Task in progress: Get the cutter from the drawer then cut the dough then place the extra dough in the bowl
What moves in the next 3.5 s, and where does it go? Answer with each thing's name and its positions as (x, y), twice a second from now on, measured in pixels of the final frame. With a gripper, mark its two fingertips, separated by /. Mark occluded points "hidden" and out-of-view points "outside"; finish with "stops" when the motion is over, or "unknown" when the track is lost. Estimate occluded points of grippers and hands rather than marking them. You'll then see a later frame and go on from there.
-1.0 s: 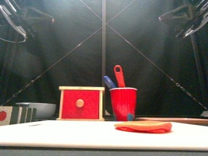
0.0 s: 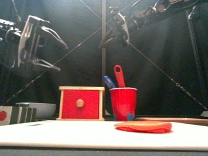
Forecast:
red drawer with wooden knob: (81, 104) (81, 104) (81, 104) (81, 104) (81, 105) (81, 104) (79, 104) (76, 104)
left gripper: (67, 48)/(60, 70) (76, 72)/(60, 92) (84, 88)/(68, 105) (85, 96)/(74, 107) (85, 101)/(79, 108) (85, 101)/(79, 108) (83, 101)/(76, 108) (81, 101)/(72, 108)
right gripper: (99, 47)/(101, 48) (89, 79)/(91, 79) (88, 91)/(90, 91) (88, 91)/(90, 92) (88, 92)/(90, 92) (87, 92)/(90, 92) stops

